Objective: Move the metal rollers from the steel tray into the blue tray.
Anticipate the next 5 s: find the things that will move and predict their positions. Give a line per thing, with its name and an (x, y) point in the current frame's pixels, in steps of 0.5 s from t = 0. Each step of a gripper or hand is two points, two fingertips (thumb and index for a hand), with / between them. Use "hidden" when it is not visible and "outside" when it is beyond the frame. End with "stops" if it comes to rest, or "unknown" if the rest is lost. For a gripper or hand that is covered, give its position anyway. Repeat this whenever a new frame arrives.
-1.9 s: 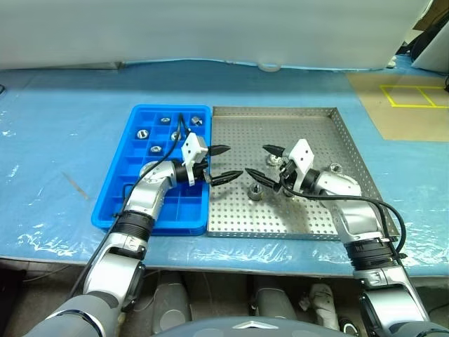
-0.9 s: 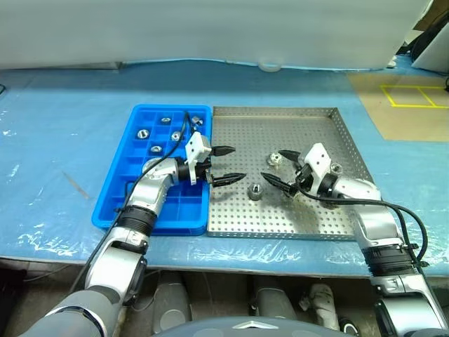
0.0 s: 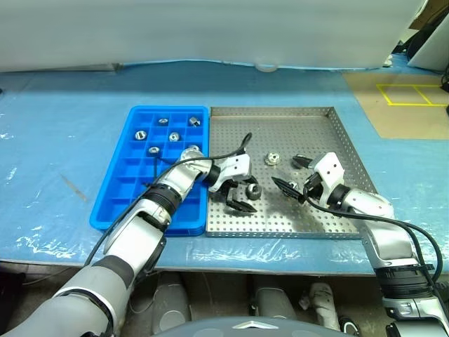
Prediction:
metal roller: (253, 191) (256, 183) (202, 121) (135, 131) (133, 155) hidden (131, 165) (123, 169) (117, 172) (108, 177) (108, 178)
metal roller: (272, 159) (272, 159) hidden hidden hidden hidden (276, 160) (269, 158) (264, 157) (260, 154) (255, 151)
metal roller: (290, 189) (290, 189) (295, 190) (298, 192) (299, 192) (299, 192) (294, 190) (286, 187) (283, 186) (277, 184) (274, 183)
metal roller: (298, 161) (298, 161) hidden hidden hidden hidden (305, 162) (296, 160) (292, 158) (285, 155) (284, 155)
metal roller: hidden hidden hidden (344, 176) (345, 176) (346, 176) hidden (327, 167) (322, 164) (315, 160) (315, 161)
metal roller: hidden hidden hidden hidden hidden hidden (336, 201) (328, 197) (323, 194) (317, 190) (317, 190)
left gripper: (257, 181)/(257, 211) (257, 175)/(261, 187) (199, 117)/(212, 121) (128, 131)/(144, 130) (133, 148)/(152, 148) (177, 124)/(202, 131) (248, 134)/(263, 149) (264, 148)/(280, 154) (265, 150)/(282, 155) (260, 149)/(273, 156) (255, 145)/(268, 150)
right gripper: (292, 158)/(271, 177) (287, 150)/(267, 170) (248, 131)/(233, 155) (217, 129)/(206, 157) (221, 137)/(213, 164) (246, 136)/(232, 161) (309, 137)/(287, 155) (328, 150)/(301, 166) (338, 165)/(308, 176) (349, 168)/(315, 178) (334, 157)/(302, 170)

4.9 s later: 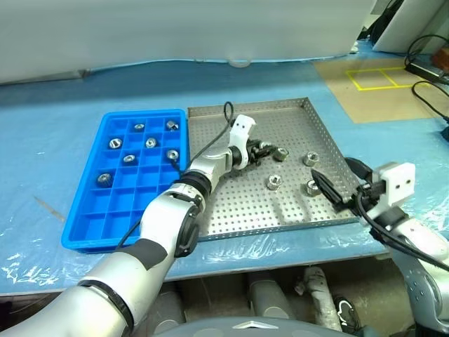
metal roller: (105, 180) (123, 171) (141, 162) (156, 155) (140, 162) (123, 169) (102, 180) (77, 197) (72, 200) hidden hidden
metal roller: (265, 148) (219, 163) (173, 179) (135, 189) (122, 199) (109, 208) (91, 225) (69, 246) (66, 251) hidden hidden
metal roller: (274, 183) hidden hidden hidden hidden hidden (270, 181) (255, 180) (257, 165) (228, 145) (194, 149)
metal roller: (281, 154) (298, 161) (316, 168) (330, 173) (313, 166) (296, 159) (276, 153) hidden hidden hidden hidden
metal roller: (311, 159) (330, 169) (349, 179) (364, 187) (346, 177) (328, 166) (306, 156) (282, 149) (278, 148) hidden hidden
metal roller: (314, 187) (331, 198) (348, 209) (361, 218) (345, 207) (329, 196) (309, 185) (288, 176) (284, 174) hidden hidden
left gripper: (265, 142)/(277, 147) (216, 158)/(231, 161) (166, 174)/(185, 176) (124, 185)/(146, 185) (175, 173)/(192, 181) (226, 161)/(238, 178) (262, 160)/(271, 184) (269, 172)/(275, 186) (270, 154)/(273, 159) (235, 130)/(239, 133) (198, 134)/(203, 136)
right gripper: (344, 158)/(311, 169) (291, 154)/(268, 171) (238, 150)/(225, 174) (194, 147)/(190, 176) (238, 153)/(226, 177) (282, 159)/(262, 179) (318, 169)/(290, 185) (333, 176)/(300, 189) (316, 161)/(287, 176) (265, 144)/(247, 164) (235, 140)/(222, 164)

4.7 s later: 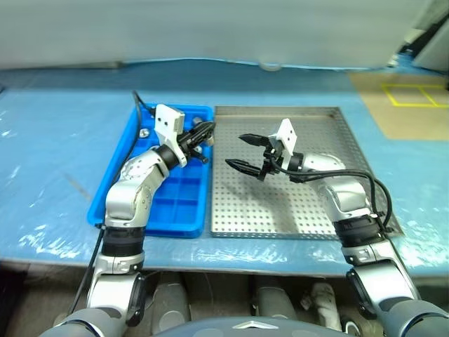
metal roller: hidden hidden hidden (147, 158) (140, 161) (132, 164) (126, 167) (126, 167) (127, 167) (126, 167) hidden
metal roller: (207, 138) (185, 157) (163, 176) (157, 179) hidden hidden (138, 191) (139, 191) (139, 190) (140, 191) (145, 188)
metal roller: hidden hidden hidden hidden hidden hidden (299, 159) (299, 159) (300, 160) (286, 155) (243, 138)
left gripper: (211, 122)/(215, 124) (189, 141)/(194, 144) (168, 161)/(173, 163) (159, 164)/(165, 165) (184, 159)/(191, 163) (218, 149)/(225, 158) (255, 145)/(262, 157) (254, 152)/(260, 165) (253, 159)/(258, 172) (240, 155)/(246, 169) (195, 148)/(202, 160)
right gripper: (239, 137)/(225, 160) (232, 143)/(220, 167) (225, 148)/(215, 173) (224, 150)/(216, 175) (248, 149)/(235, 171) (277, 149)/(258, 165) (314, 151)/(288, 160) (304, 152)/(285, 158) (295, 153)/(283, 156) (279, 150)/(271, 152) (236, 133)/(228, 138)

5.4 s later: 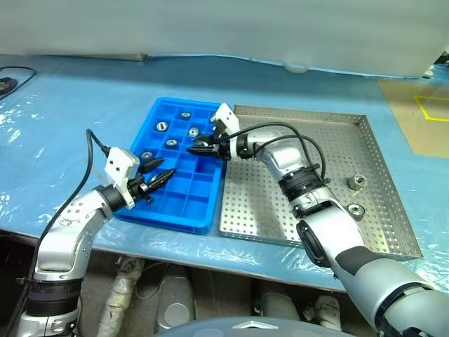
metal roller: (147, 157) (149, 157) (150, 155) hidden (127, 165) (125, 167) (126, 168) (127, 167) hidden (155, 154) (155, 154)
metal roller: hidden hidden hidden hidden (112, 206) (111, 209) (111, 209) (112, 209) (120, 204) (133, 195) (138, 192)
metal roller: (156, 181) (158, 180) (160, 180) hidden hidden (138, 191) (139, 191) hidden (149, 186) (160, 181) (164, 179)
metal roller: (201, 145) (199, 152) (192, 154) (189, 160) hidden hidden (166, 157) (290, 100) hidden (343, 191) (343, 191)
metal roller: (357, 183) (358, 183) (360, 184) (360, 184) hidden (328, 167) (323, 168) (282, 143) (215, 143) (197, 155) (191, 160)
metal roller: (354, 212) (356, 213) (357, 214) (358, 214) (336, 199) (329, 195) (329, 195) (331, 197) hidden (361, 218) (361, 218)
left gripper: (166, 159)/(176, 169) (160, 163)/(170, 173) (159, 168)/(170, 178) (188, 161)/(197, 171) (229, 159)/(236, 170) (243, 163)/(250, 175) (237, 162)/(244, 175) (226, 156)/(234, 168) (173, 147)/(183, 158) (150, 156)/(163, 166) (154, 156)/(165, 167)
right gripper: (193, 139)/(187, 150) (191, 147)/(184, 157) (184, 149)/(177, 159) (216, 132)/(203, 148) (294, 138)/(271, 148) (325, 149)/(302, 159) (316, 160)/(303, 163) (276, 136)/(265, 140) (202, 134)/(196, 145) (187, 148)/(181, 159) (186, 148)/(176, 163)
human hand: outside outside outside outside (380, 55)/(362, 63) (215, 139)/(202, 139) (168, 162)/(160, 156) (295, 98)/(286, 98) (330, 173)/(319, 167) outside outside

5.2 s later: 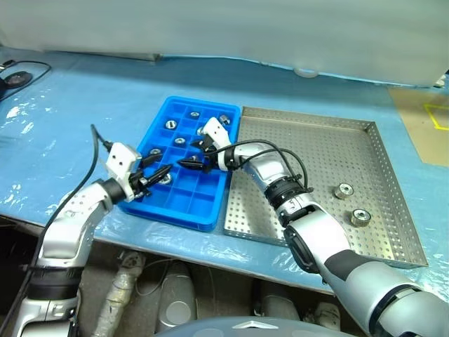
metal roller: (155, 154) (147, 158) (138, 162) (134, 164) hidden (147, 159) (167, 152) hidden (128, 167) (123, 170) (118, 172)
metal roller: (138, 192) hidden (118, 206) (118, 206) hidden hidden (157, 184) hidden (114, 208) (110, 212) (106, 215)
metal roller: (164, 179) hidden hidden hidden (144, 189) (158, 183) (176, 176) hidden hidden (134, 194) (133, 195)
metal roller: (343, 191) (335, 186) (324, 179) (303, 168) (260, 144) (224, 158) (204, 188) (190, 198) hidden hidden hidden
metal roller: (192, 161) hidden hidden hidden hidden hidden hidden (201, 164) hidden (163, 173) (161, 174)
metal roller: (361, 218) (352, 212) (342, 205) (335, 202) (332, 203) hidden (386, 237) hidden (335, 199) (337, 198) (325, 180)
left gripper: (162, 154)/(173, 165) (188, 154)/(198, 165) (215, 155)/(223, 167) (219, 154)/(227, 166) (204, 150)/(213, 162) (182, 152)/(192, 163) (163, 158)/(175, 169) (185, 159)/(195, 171) (231, 159)/(238, 171) (258, 164)/(263, 177) (261, 166)/(265, 180)
right gripper: (190, 144)/(176, 161) (240, 149)/(225, 162) (296, 160)/(278, 170) (303, 159)/(287, 168) (257, 139)/(248, 147) (219, 151)/(214, 165) (197, 177)/(196, 198) (213, 173)/(210, 199) (274, 158)/(258, 176) (322, 175)/(309, 186) (325, 173)/(316, 180)

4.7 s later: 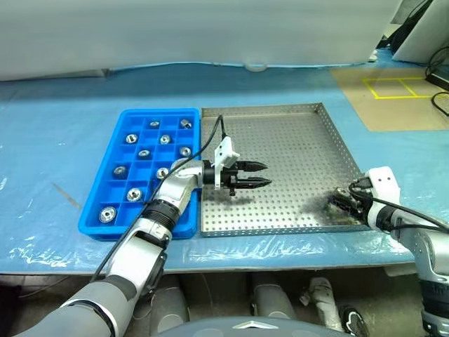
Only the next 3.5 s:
metal roller: (107, 214) (105, 216) hidden hidden (132, 197) (130, 198) (129, 199) hidden
metal roller: (134, 194) (132, 196) hidden hidden hidden hidden (154, 185) (152, 185)
metal roller: (163, 173) (160, 174) (175, 170) (187, 166) (189, 166) (187, 166) (186, 167) hidden
metal roller: (338, 197) (316, 168) (264, 160) (218, 154) (206, 173) (203, 182) (201, 186) (199, 186)
left gripper: (268, 167)/(272, 181) (256, 165)/(260, 179) (221, 165)/(228, 178) (191, 165)/(201, 176) (179, 156)/(188, 166) (188, 149)/(195, 160) (202, 145)/(208, 157) (211, 147)/(218, 159)
right gripper: (338, 189)/(330, 198) (316, 163)/(307, 168) (263, 154)/(256, 162) (218, 148)/(213, 161) (204, 166)/(200, 180) (221, 146)/(211, 161) (242, 133)/(229, 149) (258, 138)/(244, 152)

